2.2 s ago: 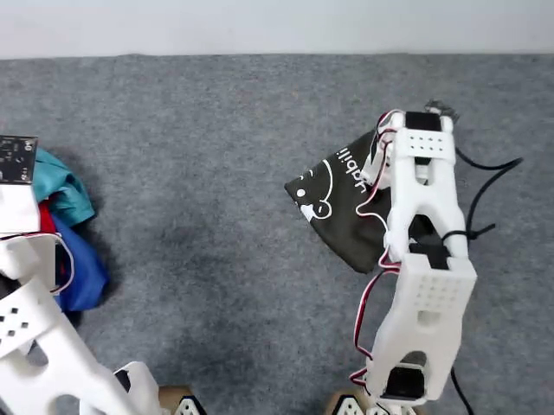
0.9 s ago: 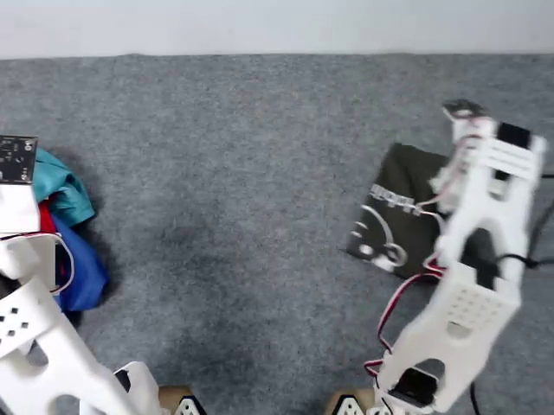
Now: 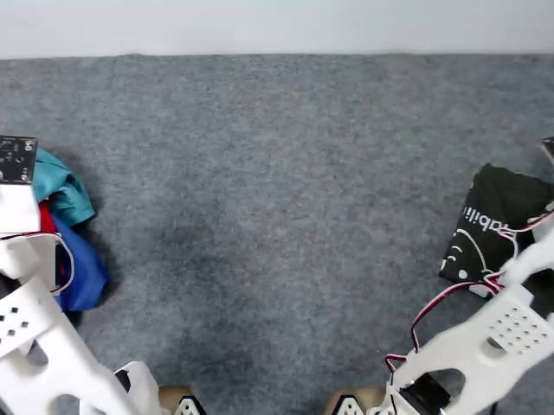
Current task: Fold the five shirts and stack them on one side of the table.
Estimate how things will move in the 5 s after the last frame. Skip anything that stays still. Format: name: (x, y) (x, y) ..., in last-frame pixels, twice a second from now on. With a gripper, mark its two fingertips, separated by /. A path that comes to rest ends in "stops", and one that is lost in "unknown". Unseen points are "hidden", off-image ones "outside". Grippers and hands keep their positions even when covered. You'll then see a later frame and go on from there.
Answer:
teal printed shirt: (43, 183) (43, 183) (43, 183) (43, 183) (43, 183) (43, 183) (44, 183) (48, 179) (53, 175) (89, 184) (174, 210)
left gripper: (57, 242)/(39, 242) (57, 242)/(39, 242) (57, 242)/(39, 242) (57, 242)/(39, 242) (52, 239)/(30, 234) (45, 236)/(18, 224) (40, 227)/(11, 211) (42, 195)/(21, 185) (45, 163)/(32, 158) (86, 162)/(78, 160) (187, 208)/(179, 205)
right gripper: (543, 235)/(551, 240) (538, 227)/(552, 237) (466, 246)/(500, 253) (450, 244)/(486, 249) (445, 254)/(475, 258) (439, 269)/(464, 273) (436, 281)/(456, 285) (446, 280)/(463, 283) (455, 278)/(470, 282) (461, 278)/(474, 281) (461, 278)/(474, 281)

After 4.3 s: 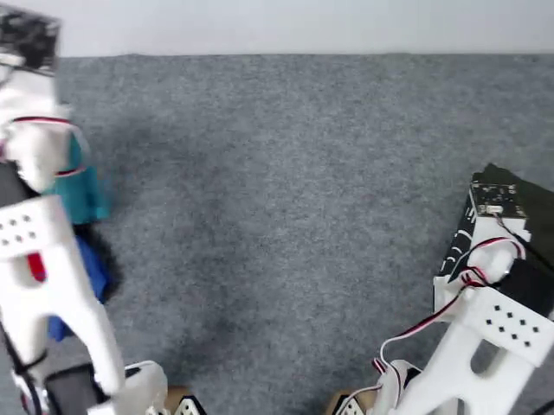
teal printed shirt: (55, 173) (140, 200) (225, 226) (243, 232) (243, 233) (243, 233) (236, 227) (227, 220) (203, 219) (158, 230) (154, 228)
left gripper: (46, 144)/(38, 143) (147, 189)/(138, 187) (247, 235)/(239, 231) (248, 215)/(224, 206) (252, 237)/(222, 222) (263, 254)/(247, 246) (241, 232)/(230, 226) (210, 200)/(201, 197) (149, 194)/(142, 193) (42, 227)/(35, 227) (34, 227)/(26, 228)
right gripper: (461, 278)/(474, 281) (461, 278)/(474, 281) (461, 278)/(474, 281) (461, 278)/(474, 281) (461, 278)/(474, 281) (461, 278)/(474, 281) (459, 277)/(473, 280) (457, 276)/(471, 280) (418, 274)/(433, 273) (324, 268)/(340, 258) (292, 231)/(311, 220)

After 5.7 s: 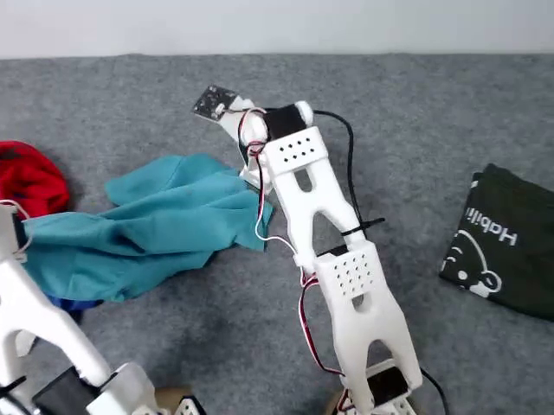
teal printed shirt: (149, 226) (149, 226) (149, 226) (148, 225) (154, 229) (164, 238) (177, 252) (174, 252) stops
left gripper: (22, 227)/(15, 230) (22, 227)/(15, 229) (22, 227)/(15, 229) (22, 227)/(15, 229) (30, 227)/(23, 227) (44, 232)/(37, 230) (56, 255)/(49, 252) (47, 258)/(39, 256) (49, 260)/(42, 259) stops
right gripper: (248, 180)/(270, 168) (239, 221)/(261, 204) (235, 246)/(255, 227) (245, 220)/(252, 214) (269, 222)/(276, 217) (297, 246)/(307, 240) (298, 248)/(317, 235) (276, 270)/(298, 250) (269, 274)/(290, 255) (271, 281)/(289, 265) (275, 290)/(288, 277)

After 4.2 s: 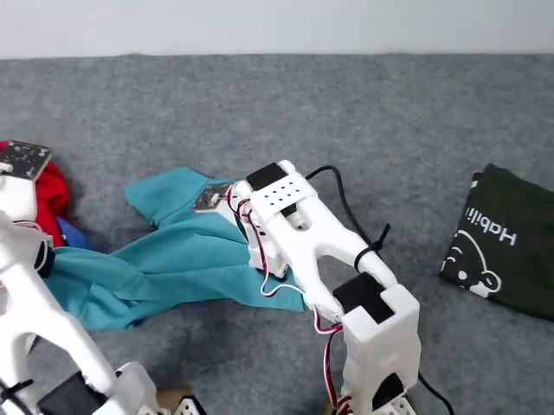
teal printed shirt: (174, 255) (174, 256) (175, 256) (176, 255) (181, 245) (193, 229) (215, 180) (227, 174) (243, 239) (257, 235) (264, 207)
left gripper: (51, 262)/(43, 260) (51, 262)/(43, 260) (51, 262)/(43, 260) (54, 259)/(46, 257) (66, 242)/(58, 241) (79, 215)/(72, 214) (36, 114)/(29, 115) (16, 89)/(8, 91) (3, 187)/(1, 190) (72, 149)/(68, 150) (138, 82)/(132, 80)
right gripper: (269, 276)/(289, 258) (273, 284)/(288, 270) (276, 293)/(287, 282) (282, 291)/(290, 283) (299, 243)/(307, 237) (331, 193)/(337, 187) (396, 145)/(403, 138) (475, 131)/(484, 123) (518, 214)/(532, 211) (471, 185)/(481, 181) (424, 126)/(430, 120)

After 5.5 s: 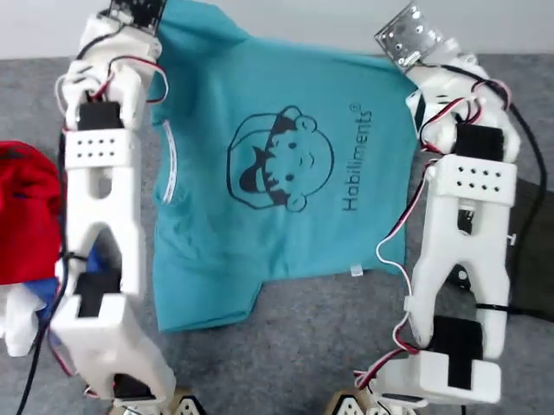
teal printed shirt: (268, 169) (265, 194) (261, 219) (263, 229) (263, 234) (265, 236) stops
left gripper: (153, 48)/(146, 47) (156, 94)/(149, 93) (159, 140)/(152, 138) (164, 190)/(157, 188) (165, 248)/(158, 244) (157, 266)/(140, 253) (154, 244)/(131, 231) (170, 205)/(148, 198) (181, 186)/(160, 182) (182, 178)/(164, 177) (183, 171)/(167, 171)
right gripper: (414, 87)/(420, 81) (407, 132)/(413, 126) (401, 176)/(407, 171) (399, 183)/(405, 178) (403, 201)/(409, 196) (413, 207)/(428, 201) (396, 191)/(417, 184) (373, 185)/(398, 178) (368, 187)/(391, 181) (369, 185)/(385, 180) (370, 183)/(380, 179)

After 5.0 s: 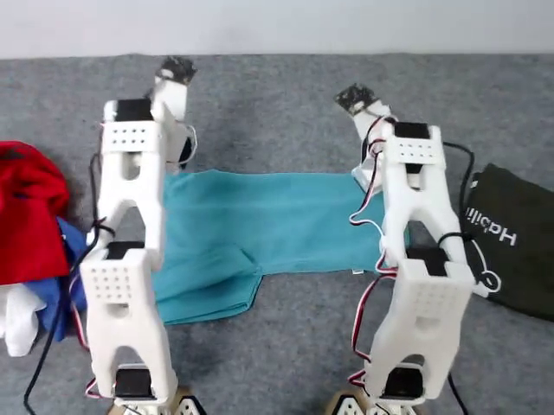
left gripper: (183, 171)/(167, 171) (164, 180)/(156, 180) (135, 157)/(123, 157) (73, 175)/(63, 178) (0, 229)/(0, 235) outside outside outside outside outside outside
right gripper: (370, 183)/(380, 179) (377, 186)/(385, 183) (372, 180)/(386, 175) (338, 189)/(358, 181) (279, 222)/(299, 208) (233, 255)/(251, 236) (201, 271)/(215, 247) (178, 281)/(189, 254) (179, 285)/(190, 259) (180, 279)/(189, 260) (182, 273)/(188, 261)

